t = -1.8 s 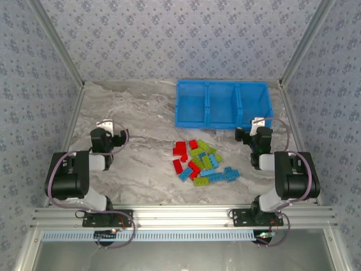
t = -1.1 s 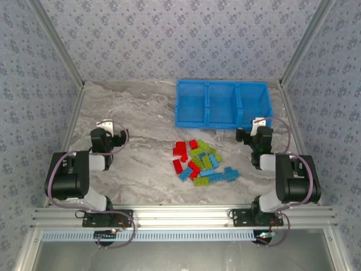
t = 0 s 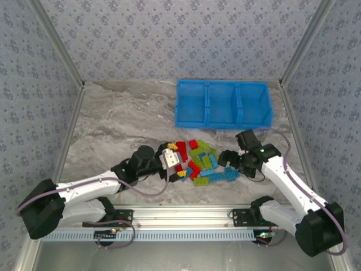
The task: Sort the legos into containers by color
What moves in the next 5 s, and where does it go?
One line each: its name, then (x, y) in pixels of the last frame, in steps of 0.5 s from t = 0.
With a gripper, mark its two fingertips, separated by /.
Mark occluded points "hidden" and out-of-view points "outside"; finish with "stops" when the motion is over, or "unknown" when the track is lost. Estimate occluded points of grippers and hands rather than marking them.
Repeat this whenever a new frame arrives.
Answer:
long blue brick: (232, 175) (231, 175) (232, 169) hidden hidden hidden (247, 108) stops
robot's left gripper: (177, 149)/(185, 170) (180, 157)/(186, 178) (178, 154)/(186, 174) (174, 148)/(184, 167) (156, 140)/(173, 152) (151, 129)/(169, 131) (180, 138)/(193, 136) (188, 146)/(199, 144) (192, 145)/(198, 144) (188, 100)/(194, 99) (186, 97)/(195, 96)
robot's right gripper: (222, 163)/(241, 171) (226, 171)/(241, 179) (232, 169)/(237, 173) (247, 113)/(253, 117) (252, 102)/(259, 104) (247, 104)/(259, 109) (220, 144)/(236, 147) (221, 152)/(238, 155) (221, 153)/(238, 157) (224, 151)/(242, 156) (226, 155)/(244, 161)

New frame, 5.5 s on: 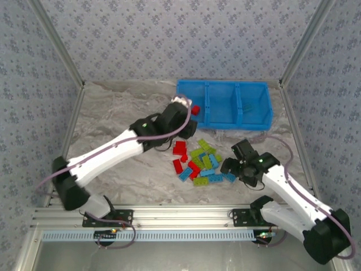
long blue brick: (229, 176) (229, 176) (232, 172) hidden hidden (250, 116) (250, 116) (250, 116) (250, 116) hidden hidden
long green brick: (203, 145) (203, 145) (203, 145) (203, 145) (203, 145) (203, 145) (203, 145) (205, 144) hidden (219, 109) hidden
robot's left gripper: (179, 118)/(192, 122) (160, 144)/(173, 163) (159, 151)/(167, 172) (155, 145)/(165, 167) (153, 145)/(164, 166) (156, 148)/(165, 171) (157, 150)/(165, 172) (157, 150)/(165, 172) (157, 149)/(165, 172) (154, 147)/(163, 169) (159, 131)/(178, 139)
robot's right gripper: (226, 170)/(245, 179) (221, 171)/(236, 181) (229, 168)/(239, 176) (257, 108)/(266, 118) (252, 100)/(264, 113) (216, 133)/(233, 136) (198, 143)/(214, 139) (202, 143)/(209, 142) (217, 123)/(222, 123) (219, 98)/(227, 99) (213, 108)/(228, 110)

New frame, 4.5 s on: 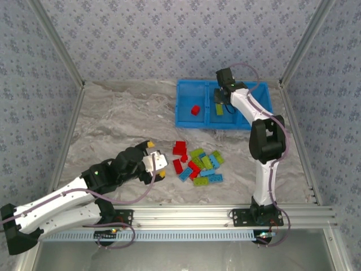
red brick: (180, 145) (180, 145) (180, 145) hidden hidden hidden (186, 120) stops
robot's left gripper: (154, 147)/(163, 169) (160, 131)/(178, 138) (174, 142)/(189, 141) (179, 143)/(185, 142) (189, 100)/(196, 100) (188, 94)/(198, 95) (172, 107)/(185, 110) (149, 145)/(159, 160) (148, 153)/(156, 170) (148, 153)/(158, 173) (147, 150)/(159, 170)
robot's right gripper: (219, 98)/(227, 99) (213, 109)/(228, 110) (210, 153)/(231, 154) (209, 153)/(229, 154) (212, 150)/(233, 152) (218, 150)/(239, 153) (213, 152)/(234, 155) (216, 153)/(227, 155) (212, 153)/(223, 158) (218, 150)/(223, 153) (220, 100)/(227, 102)

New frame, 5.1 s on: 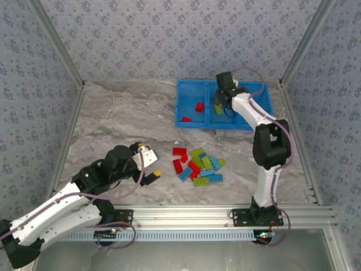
long red brick: (179, 151) (179, 151) (179, 151) (179, 151) hidden hidden (193, 112) stops
robot's left gripper: (147, 150)/(159, 170) (137, 133)/(157, 140) (162, 147)/(181, 144) (173, 149)/(187, 148) (174, 141)/(185, 140) (191, 94)/(202, 95) (186, 98)/(200, 100) (174, 121)/(191, 131) (153, 147)/(163, 168) (153, 148)/(163, 169) (154, 149)/(163, 172)
robot's right gripper: (219, 99)/(228, 102) (224, 96)/(237, 100) (204, 150)/(224, 147) (204, 160)/(224, 158) (203, 158)/(224, 157) (207, 156)/(228, 155) (211, 155)/(232, 155) (209, 162)/(226, 162) (212, 166)/(222, 166) (214, 166)/(218, 166) (239, 128)/(242, 130)

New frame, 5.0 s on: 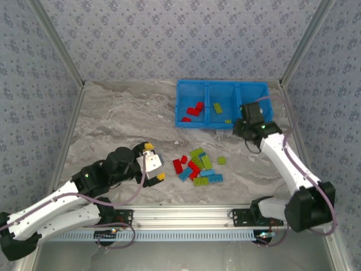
small green brick: (222, 160) (222, 160) (222, 160) (222, 160) (222, 160) hidden hidden (218, 117) stops
robot's left gripper: (154, 149)/(163, 172) (153, 148)/(163, 171) (156, 142)/(170, 161) (166, 153)/(171, 178) (164, 157)/(168, 182) (156, 145)/(166, 166) (152, 142)/(164, 163) (157, 149)/(166, 171) (159, 152)/(166, 174) stops
robot's right gripper: (238, 129)/(242, 130) (248, 110)/(255, 114) (238, 126)/(249, 131) (218, 160)/(230, 162) (220, 160)/(225, 160) (225, 115)/(230, 116) (219, 103)/(228, 105) (204, 151)/(221, 148) (202, 160)/(214, 158) (202, 158)/(212, 157) (212, 149)/(218, 149)

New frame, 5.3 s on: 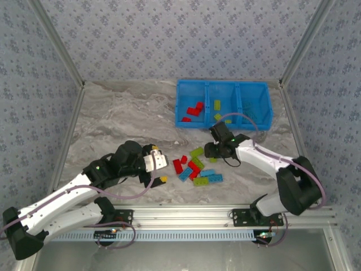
long green brick: (213, 156) (209, 159) (213, 157) hidden (218, 102) stops
small blue brick: hidden (206, 138) (206, 138) (206, 138) (206, 138) (206, 138) hidden hidden hidden hidden (246, 111)
robot's left gripper: (159, 153)/(166, 176) (159, 153)/(166, 176) (159, 153)/(166, 176) (150, 144)/(161, 165) (147, 141)/(159, 162) (156, 151)/(162, 174) (156, 151)/(162, 174) (156, 151)/(162, 174) (155, 151)/(161, 174) (154, 149)/(162, 171) (175, 131)/(192, 143)
robot's right gripper: (208, 152)/(218, 151) (205, 157)/(217, 157) (212, 155)/(216, 155) (221, 102)/(227, 103) (221, 102)/(232, 104) (202, 140)/(220, 145) (203, 137)/(212, 139) (213, 138)/(219, 140) (251, 101)/(257, 105) (245, 107)/(258, 115) (225, 142)/(244, 147)

